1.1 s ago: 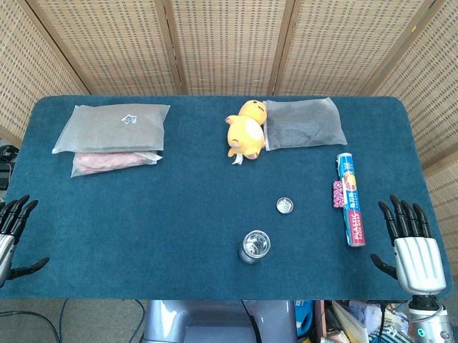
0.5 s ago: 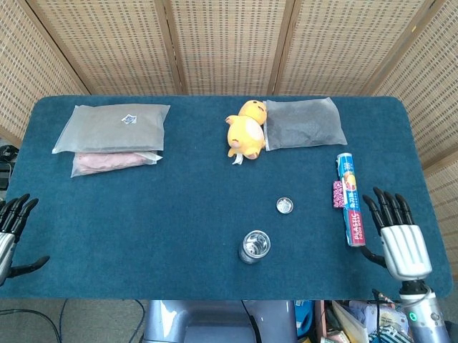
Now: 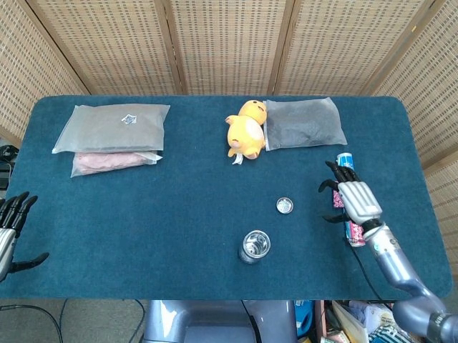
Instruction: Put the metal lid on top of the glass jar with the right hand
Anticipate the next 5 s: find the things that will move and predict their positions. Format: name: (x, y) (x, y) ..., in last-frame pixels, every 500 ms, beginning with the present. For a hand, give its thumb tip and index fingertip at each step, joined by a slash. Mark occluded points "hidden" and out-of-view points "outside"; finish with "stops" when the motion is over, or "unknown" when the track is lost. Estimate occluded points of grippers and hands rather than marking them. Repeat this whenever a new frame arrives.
small round metal lid: (285, 206) (285, 206) (285, 206) (285, 206) (285, 206) (285, 206) (286, 201) (289, 197) (286, 217) (272, 242) (263, 244)
right robot hand: (323, 217)/(319, 191) (298, 207)/(295, 190) (287, 207)/(285, 197) (286, 206)/(285, 200) (287, 206)/(288, 201) (286, 205)/(288, 201) (287, 202)/(287, 197) (290, 197)/(290, 193) (287, 217)/(287, 213) (274, 242)/(272, 237) (264, 244)/(262, 240)

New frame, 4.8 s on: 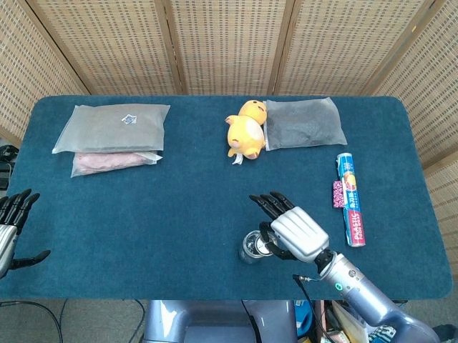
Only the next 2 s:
small round metal lid: (266, 244) (258, 242) stops
right robot hand: (268, 244)/(266, 240) (258, 243)/(257, 239) (258, 243)/(248, 234) (272, 252)/(246, 206) (306, 238)/(286, 184)

